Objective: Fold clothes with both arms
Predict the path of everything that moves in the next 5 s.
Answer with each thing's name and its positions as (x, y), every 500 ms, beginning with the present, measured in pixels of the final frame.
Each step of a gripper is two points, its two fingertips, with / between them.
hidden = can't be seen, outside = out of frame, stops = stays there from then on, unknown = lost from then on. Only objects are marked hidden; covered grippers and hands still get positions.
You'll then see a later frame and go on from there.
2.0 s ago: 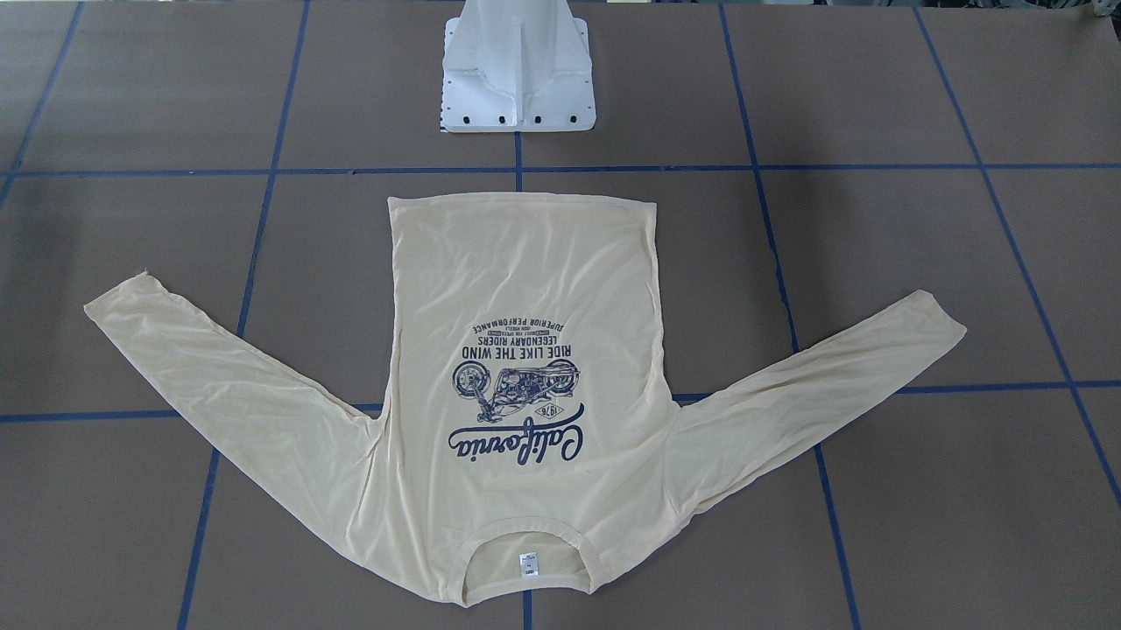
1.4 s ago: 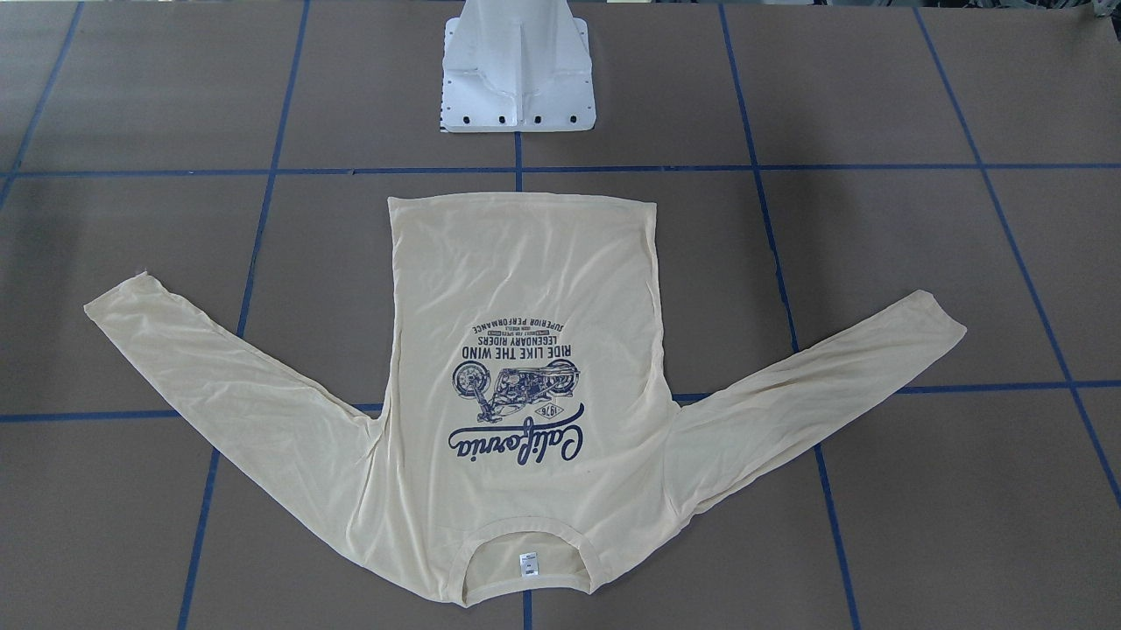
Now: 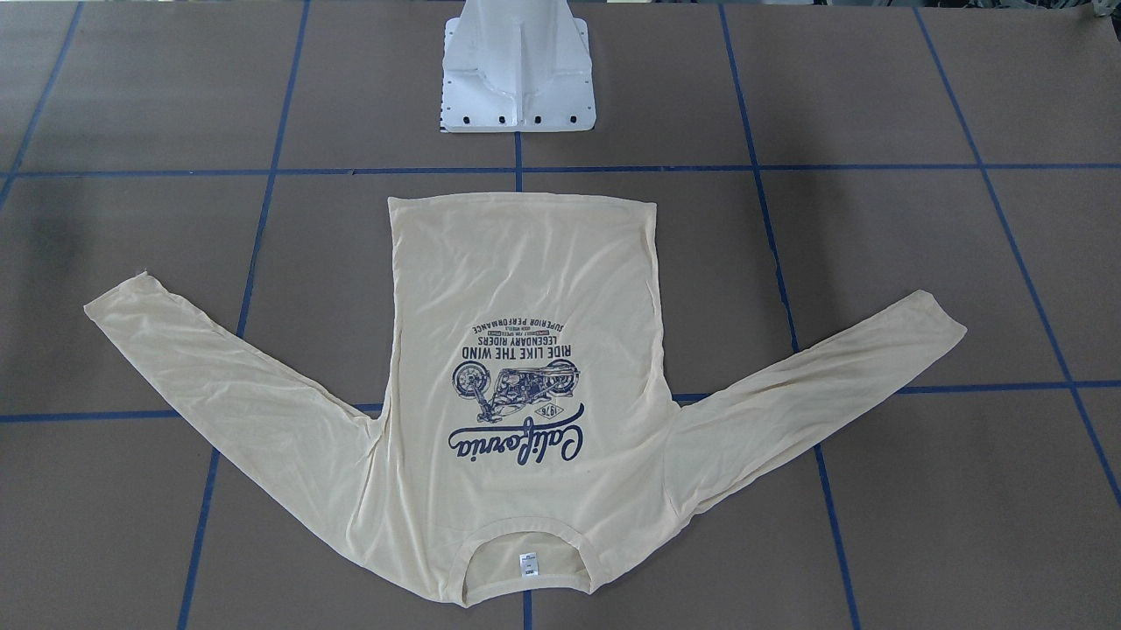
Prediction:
cream long-sleeve printed shirt: (517, 406) (517, 406) (517, 406) (517, 406) (517, 406) (517, 406) (524, 407) (531, 409) (541, 408) (553, 405) (564, 403)
robot's right gripper: outside (91, 306)/(32, 311) (106, 311)/(54, 310) (111, 314)/(62, 313) (108, 316)/(81, 316) (102, 312)/(102, 312) (162, 316)/(162, 316) (229, 330)/(229, 330) (331, 349)/(330, 349) (498, 341)/(498, 341) (619, 274)/(618, 274)

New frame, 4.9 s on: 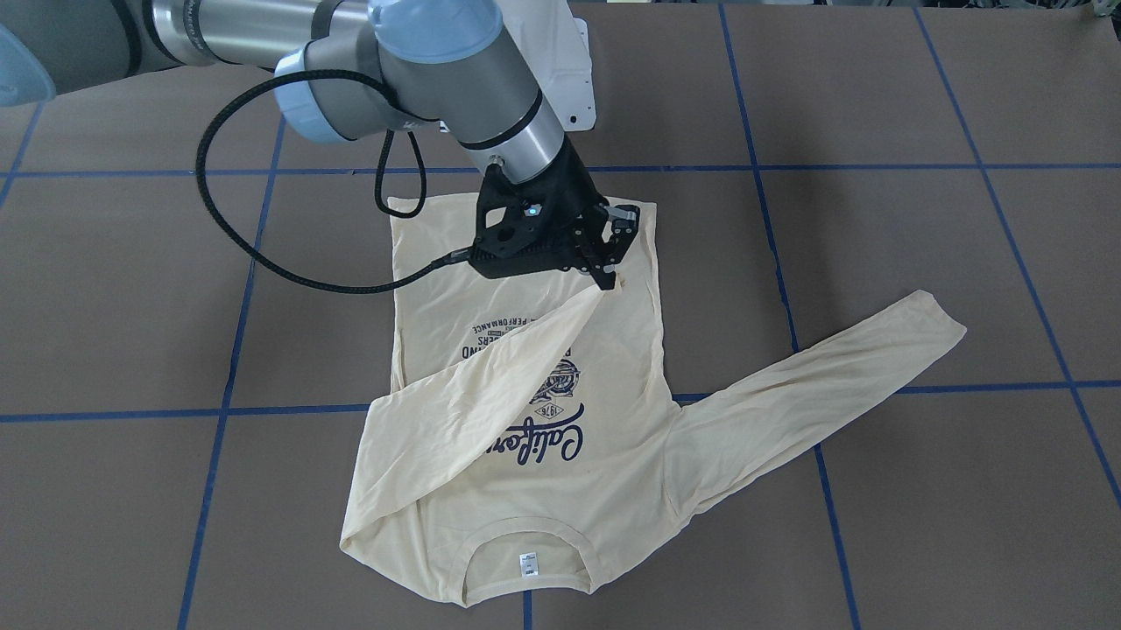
robot's left gripper: outside outside outside outside/(1093, 254) (1059, 319)/(1001, 303) (1015, 343)/(967, 330) (990, 343)/(952, 333) (981, 341)/(950, 332) (971, 338)/(946, 331) (955, 332)/(954, 332) (910, 326)/(909, 326)
robot's right gripper: (609, 284)/(609, 284) (647, 237)/(647, 237) (675, 234)/(634, 243) (658, 216)/(590, 233) (474, 220)/(413, 230) (301, 251)/(244, 252) (247, 257)/(192, 256) (243, 257)/(188, 256) (243, 257)/(189, 256) (242, 257)/(188, 256) (219, 259)/(165, 258)

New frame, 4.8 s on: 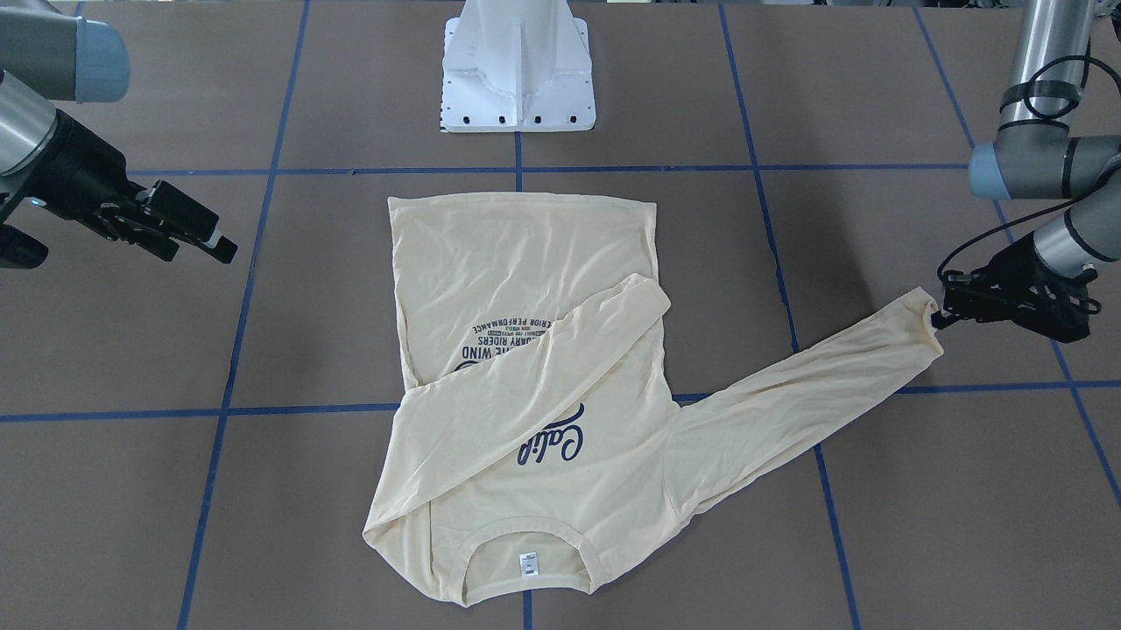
cream long-sleeve printed shirt: (566, 403) (553, 405) (542, 406) (535, 405) stops
robot's left gripper: (934, 325)/(934, 324) (853, 327)/(852, 327) (669, 299)/(669, 299) (534, 290)/(534, 290) (477, 304)/(476, 304) (452, 325)/(452, 325) (443, 330)/(441, 330) (493, 310)/(430, 298) (609, 263)/(544, 246) (691, 254)/(628, 240) (737, 243)/(675, 228)
robot's right gripper: (232, 257)/(178, 256) (171, 266)/(116, 264) (85, 281)/(27, 281) (56, 286)/outside (44, 285)/outside (44, 285)/outside (44, 285)/outside (55, 284)/outside (171, 269)/(124, 251) (312, 239)/(272, 217) (372, 211)/(340, 191)

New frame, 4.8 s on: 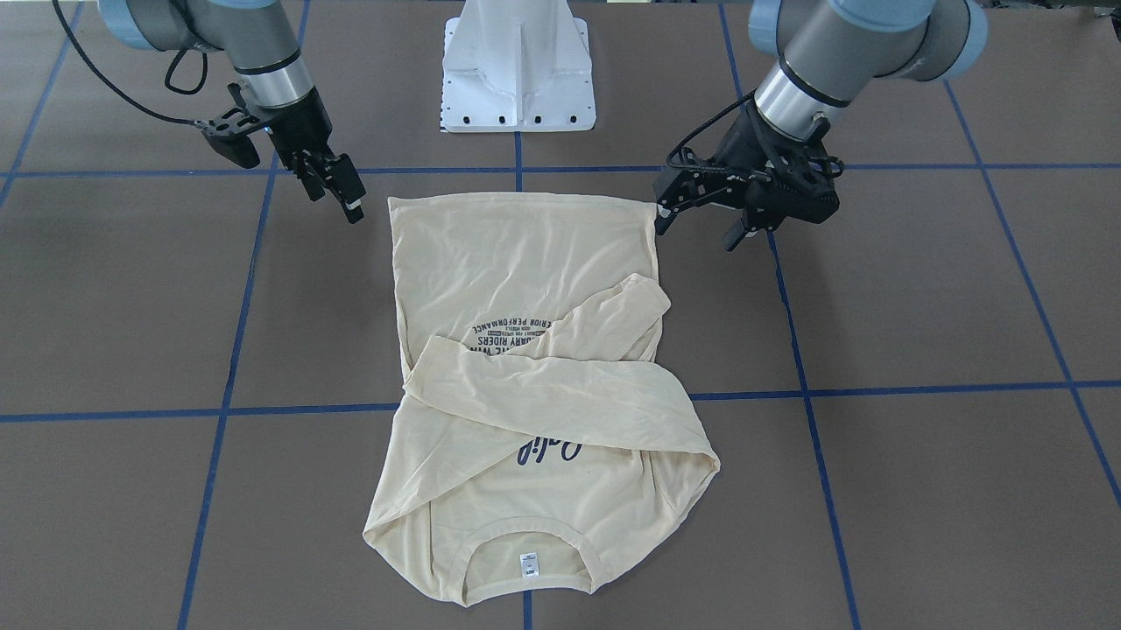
cream long-sleeve printed shirt: (529, 403) (529, 403) (529, 403) (529, 403) (529, 402) (529, 402) (529, 401) (523, 392) (517, 382) (510, 372) (508, 369)
robot's left gripper: (723, 247)/(660, 232) (746, 239)/(684, 225) (748, 238)/(687, 224) (751, 239)/(689, 225) (752, 239)/(691, 226) (752, 239)/(690, 226) (750, 236)/(689, 225) (728, 204)/(675, 204) (675, 168)/(629, 173) (649, 170)/(614, 178) (635, 180)/(607, 187)
robot's right gripper: (356, 221)/(321, 201) (388, 207)/(359, 186) (407, 210)/(378, 188) (407, 210)/(381, 191) (403, 211)/(386, 198) (393, 205)/(392, 204) (390, 197)/(390, 197) (372, 169)/(372, 169) (365, 155)/(365, 155) stops

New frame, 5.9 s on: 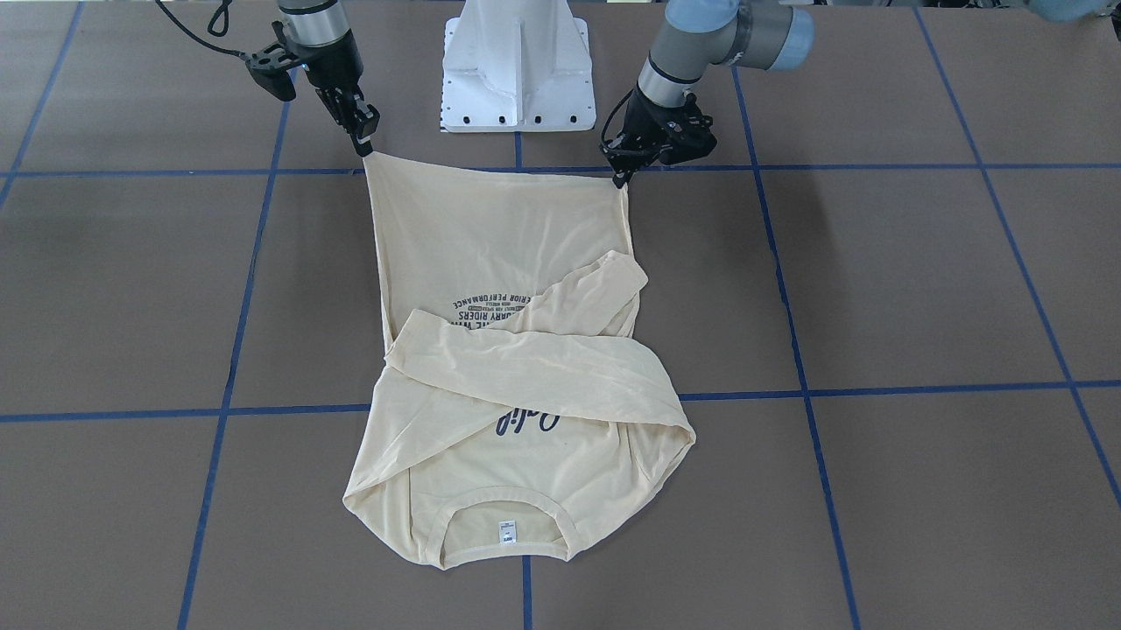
cream long-sleeve printed shirt: (508, 369) (509, 353) (511, 318) (513, 301) (515, 319) (518, 337) (519, 349) (520, 358) (519, 362) stops
robot's left gripper: (622, 186)/(615, 188) (624, 167)/(624, 168) (631, 125)/(630, 125) (627, 93)/(627, 93) (645, 163)/(644, 163) (669, 214)/(669, 215) (668, 253)/(668, 253) (676, 311)/(675, 311) (681, 350)/(680, 350) (681, 378)/(681, 378) (681, 395)/(679, 396)
robot's right gripper: (366, 155)/(366, 155) (365, 152)/(365, 152) (374, 109)/(374, 109) (360, 92)/(360, 92) (348, 151)/(348, 151) (339, 228)/(339, 228) (324, 291)/(324, 291) (337, 363)/(337, 363) (346, 421)/(346, 421) (344, 442)/(344, 442) (348, 452)/(347, 451)

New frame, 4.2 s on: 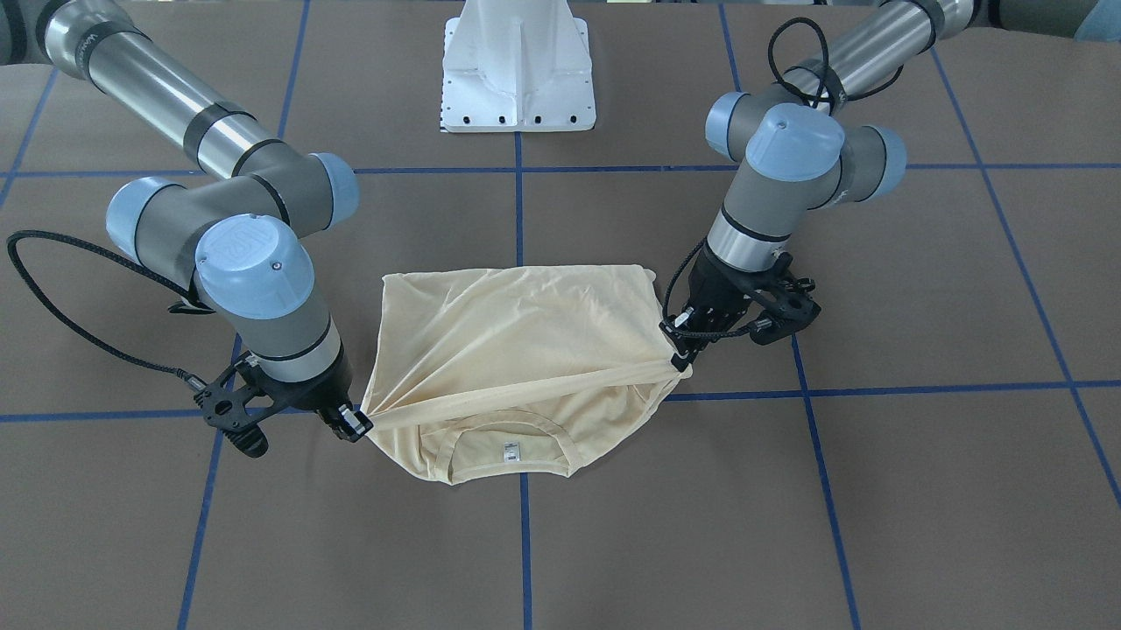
robot's left gripper: (680, 366)/(680, 366) (681, 387)/(681, 387) (688, 394)/(673, 400) (694, 385)/(670, 393) (708, 368)/(684, 375) (715, 361)/(691, 368) (723, 362)/(699, 369) (728, 361)/(704, 368) (731, 362)/(707, 368) (736, 363)/(711, 370) (743, 362)/(719, 369)
robot's right gripper: (345, 431)/(345, 431) (343, 448)/(343, 448) (362, 460)/(346, 446) (372, 435)/(338, 406) (362, 336)/(335, 309) (373, 311)/(354, 282) (387, 294)/(371, 265) (393, 290)/(376, 262) (393, 291)/(376, 265) (395, 292)/(382, 271) (388, 291)/(388, 291)

